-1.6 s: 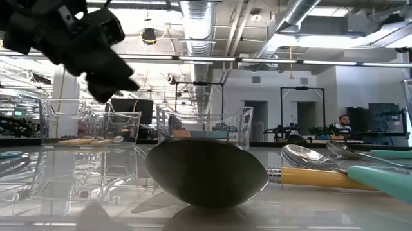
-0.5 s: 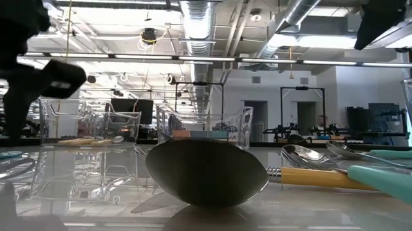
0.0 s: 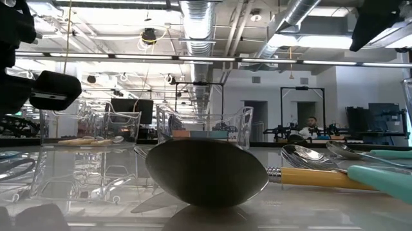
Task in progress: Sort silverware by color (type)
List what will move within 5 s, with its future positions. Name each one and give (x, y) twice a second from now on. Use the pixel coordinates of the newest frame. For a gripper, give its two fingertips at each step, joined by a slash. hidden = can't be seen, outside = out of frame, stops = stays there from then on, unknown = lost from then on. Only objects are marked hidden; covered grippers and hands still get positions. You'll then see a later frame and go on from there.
blue metal spoon: (3, 154) (99, 115) (196, 76) (207, 105) (209, 140) stops
teal-handled spoon: (364, 175) (364, 175) (364, 175) (364, 175) (364, 175) (364, 175) (364, 175) (362, 173) (347, 148) (324, 107) hidden
wooden-handled spoon: (270, 174) (270, 174) (270, 174) (270, 174) (270, 174) (270, 174) (270, 174) (270, 174) (262, 172) (249, 169) (243, 168)
robot's left gripper: outside (136, 91)/(136, 92) (203, 77)/(203, 77) (205, 106)/(205, 106) (198, 97)/(201, 98) (168, 62)/(167, 59) (120, 7)/outside outside outside outside outside
robot's right gripper: (355, 40)/(353, 50) (348, 38)/(344, 47) (326, 40)/(321, 45) (322, 44)/(317, 47) (314, 50)/(312, 53) (276, 30)/(277, 45) (323, 85)/(329, 106) outside (362, 197)/(375, 186) (295, 170)/(301, 168) outside/(340, 4)

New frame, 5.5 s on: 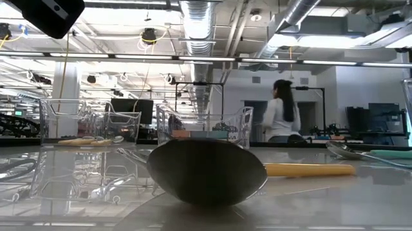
blue metal spoon: (206, 171) (206, 171) (206, 171) (206, 171) (206, 171) (206, 171) (206, 171) (200, 170) (191, 169) (185, 168) (195, 166)
wooden-handled spoon: (243, 168) (243, 168) (243, 168) (243, 168) (243, 168) (243, 168) (243, 168) (249, 176) (258, 190) (267, 201) (276, 198)
robot's left gripper: outside outside outside (33, 28)/(4, 2) (23, 48)/outside (30, 50)/(4, 29) (41, 50)/(18, 32) stops
robot's right gripper: outside outside outside outside (227, 39)/(203, 64) (246, 104)/(209, 98) (227, 163)/(199, 150) (254, 178)/(217, 164) (262, 180)/(243, 177) (251, 163)/(250, 163) (225, 120)/(222, 121)

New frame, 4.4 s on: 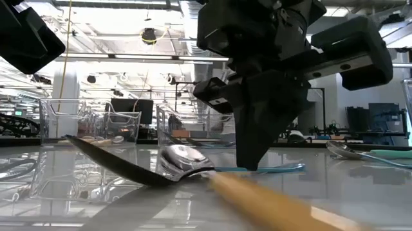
blue metal spoon: (183, 169) (193, 167) (203, 165) (209, 164) (209, 164) (209, 163) (209, 163) (208, 162) (207, 64) (199, 81) (197, 128)
wooden-handled spoon: (265, 201) (274, 199) (283, 196) (288, 194) (288, 194) (288, 194) (283, 195) stops
robot's left gripper: (39, 51)/(17, 32) (39, 51)/(17, 32) (35, 50)/(11, 31) (37, 50)/(13, 32) (34, 50)/(8, 31) (35, 50)/(10, 31) (35, 49)/(10, 31) (35, 49)/(10, 31) (36, 50)/(10, 32) (64, 50)/(47, 36) (86, 55)/(73, 48)
robot's right gripper: (252, 172)/(252, 172) (225, 120)/(223, 120) (238, 134)/(231, 135) (169, 86)/(167, 95) (173, 148)/(174, 149) (186, 157)/(187, 158) (193, 195)/(195, 191) (203, 196)/(203, 196) (179, 37)/(179, 37) (190, 75)/(190, 75) (200, 106)/(202, 107)

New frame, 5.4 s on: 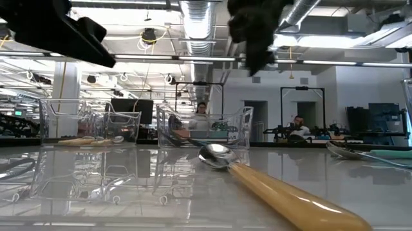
blue metal spoon: (373, 157) (373, 157) (373, 157) (373, 157) (355, 156) (253, 92) (199, 84) (202, 116) (200, 135) (200, 139) (200, 139)
teal-handled fork: (382, 153) (382, 153) (382, 153) (382, 153) (344, 152) (332, 151) stops
robot's left gripper: (112, 64)/(102, 61) (131, 64)/(121, 64) (132, 67)/(121, 65) (132, 67)/(121, 65) (133, 66)/(122, 65) (132, 66)/(121, 64) (130, 67)/(120, 63) (120, 73)/(108, 68) (120, 73)/(108, 68) (66, 79)/(47, 65) outside
robot's right gripper: (244, 67)/(249, 76) (324, 100)/(335, 103) (360, 142)/(370, 139) (369, 167)/(374, 162) (351, 161)/(352, 161) (248, 82)/(249, 83) (196, 92)/(196, 92) (215, 115)/(216, 114) (219, 115)/(220, 112) (219, 74)/(222, 74) (253, 51)/(252, 59)

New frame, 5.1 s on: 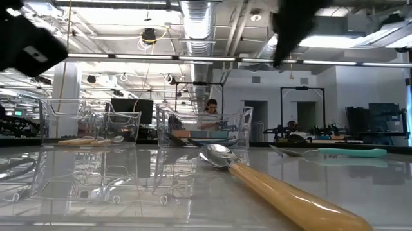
teal-handled fork: (332, 151) (332, 151) (332, 151) (322, 139) hidden hidden hidden hidden hidden hidden hidden
robot's left gripper: (3, 67)/outside (67, 72)/(45, 62) (78, 75)/(60, 67) (87, 77)/(71, 69) (86, 77)/(69, 70) (81, 77)/(61, 70) (81, 77)/(61, 69) (77, 76)/(56, 68) outside outside outside
robot's right gripper: (271, 60)/(270, 68) (321, 132)/(315, 130) (328, 157)/(320, 154) (311, 142)/(310, 142) (315, 39)/(317, 42) outside outside outside outside/(305, 0) (283, 36)/(278, 44) (272, 32)/(269, 43)

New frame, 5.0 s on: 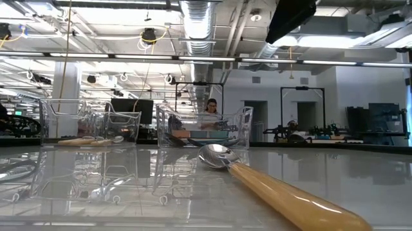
teal-handled fork: hidden hidden hidden (18, 31) (73, 51) (78, 40) (95, 34) (114, 34) hidden hidden hidden
robot's left gripper: outside outside outside outside (99, 46)/(96, 43) (107, 32)/(104, 29) (125, 22)/(123, 20) (126, 23)/(124, 19) (119, 12)/outside (128, 14)/outside (139, 14)/outside
robot's right gripper: (272, 32)/(269, 43) (274, 30)/(270, 42) (276, 27)/(271, 40) outside/(263, 21) outside outside/(157, 9) outside/(151, 8) outside/(148, 4) outside outside outside

